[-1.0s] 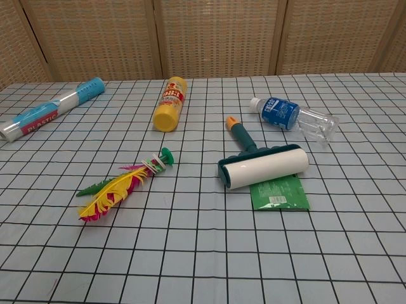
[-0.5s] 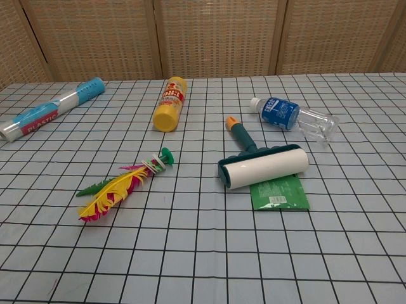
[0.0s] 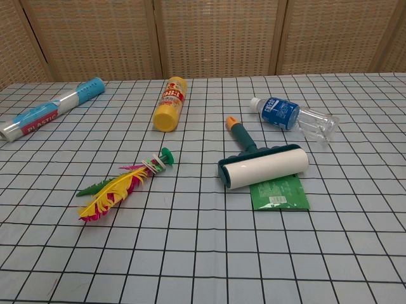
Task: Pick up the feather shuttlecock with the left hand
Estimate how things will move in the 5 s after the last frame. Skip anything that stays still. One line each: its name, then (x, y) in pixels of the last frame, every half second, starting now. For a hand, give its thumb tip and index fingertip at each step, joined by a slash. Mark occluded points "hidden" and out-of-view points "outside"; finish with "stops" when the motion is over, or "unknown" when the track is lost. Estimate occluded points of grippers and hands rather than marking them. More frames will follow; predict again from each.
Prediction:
colorful feather shuttlecock: (122, 186) (122, 186) (122, 186) (122, 186) (122, 186) (123, 187) (128, 191) (130, 184) (121, 169) (96, 152) (75, 152)
left robot hand: outside outside (16, 167)/(48, 136) (46, 188)/(79, 159) (62, 207)/(92, 182) (84, 212)/(112, 189) (105, 207)/(122, 195) (112, 196)/(122, 191) (99, 173)/(113, 167) (82, 135)/(89, 128) (62, 135)/(66, 126)

